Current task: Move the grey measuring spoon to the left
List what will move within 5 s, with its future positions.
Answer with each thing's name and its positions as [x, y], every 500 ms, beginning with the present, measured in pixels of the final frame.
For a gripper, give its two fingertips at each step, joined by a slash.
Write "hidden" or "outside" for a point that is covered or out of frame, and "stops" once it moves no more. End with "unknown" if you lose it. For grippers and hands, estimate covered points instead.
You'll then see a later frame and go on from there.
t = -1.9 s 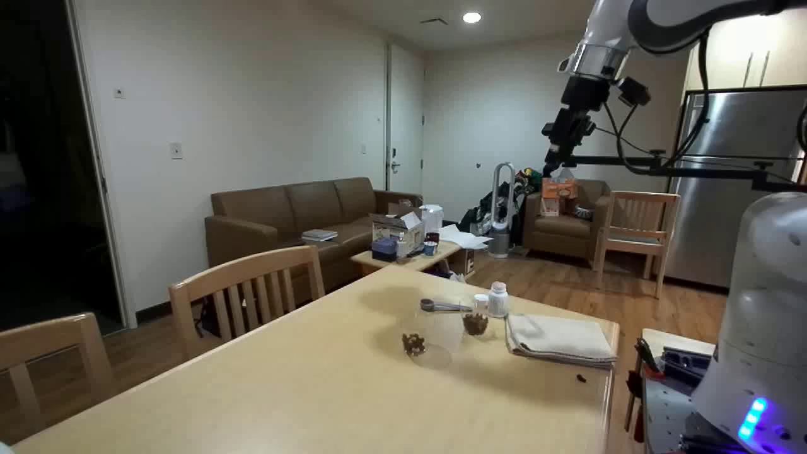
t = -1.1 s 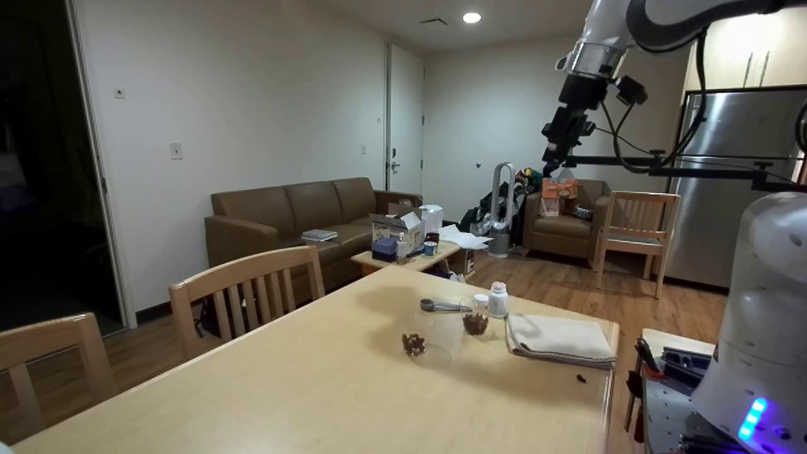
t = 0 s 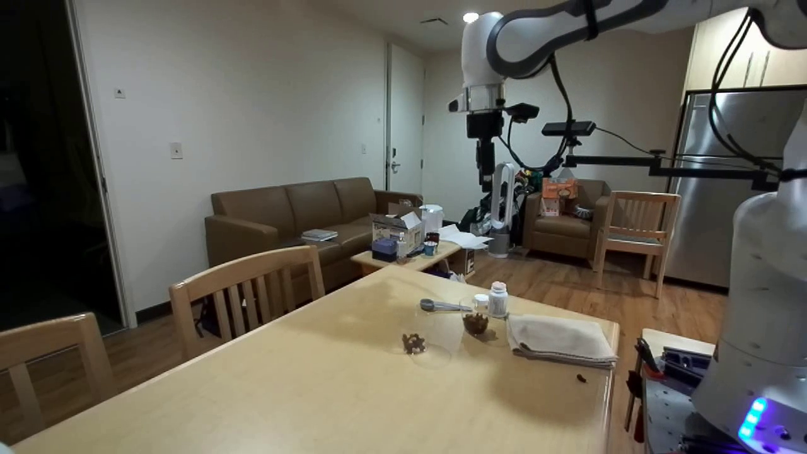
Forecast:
gripper: [484, 185]/[487, 192] [474, 187]/[478, 194] [459, 213]/[465, 221] [452, 225]/[461, 234] [451, 243]/[460, 251] [445, 268]/[453, 278] [451, 274]/[458, 285] [448, 275]/[455, 286] [442, 281]/[451, 294] [446, 290]/[455, 302] [447, 293]/[457, 304]

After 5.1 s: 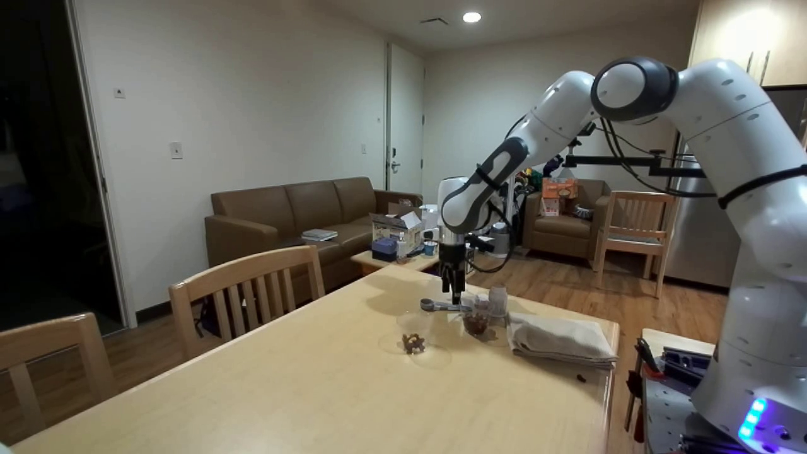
grey measuring spoon: [441, 306] [441, 306] [441, 306] [437, 302] [433, 294] [431, 281] [438, 270] [440, 269] [442, 269] [444, 270] [437, 281]
gripper: [447, 292]/[456, 304] [436, 297]/[445, 310] [433, 302]/[439, 312] [434, 304]/[436, 308] [429, 297]/[432, 300] [428, 283]/[431, 286] [433, 266]/[439, 269] [439, 266]/[445, 268] [441, 273]/[448, 275] [444, 272]/[451, 274] [440, 266]/[448, 267]

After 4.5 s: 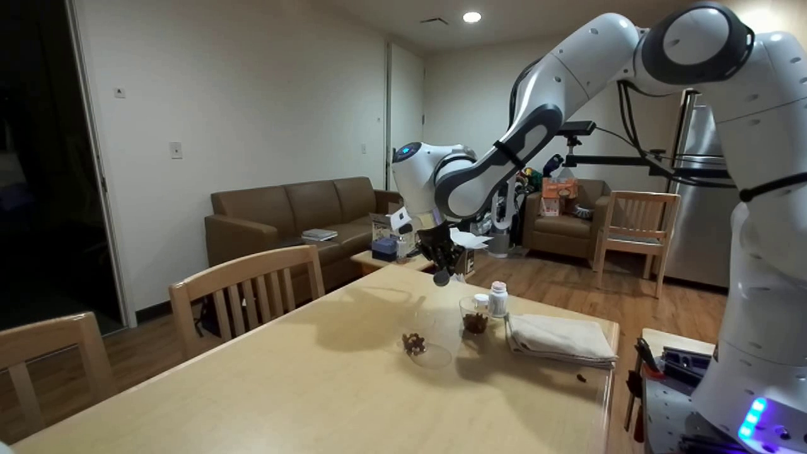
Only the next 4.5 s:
grey measuring spoon: [444, 270] [437, 281] [430, 293] [424, 304] [426, 310] [427, 316] [427, 322] [426, 324] [419, 320] [413, 316]
gripper: [444, 271]/[451, 273] [439, 267]/[447, 268] [423, 290]/[432, 291] [423, 304]/[431, 304] [427, 316]/[435, 316] [426, 317]/[435, 317] [426, 317]/[435, 317] [420, 315]/[440, 316] [406, 311]/[441, 313] [383, 305]/[416, 315]

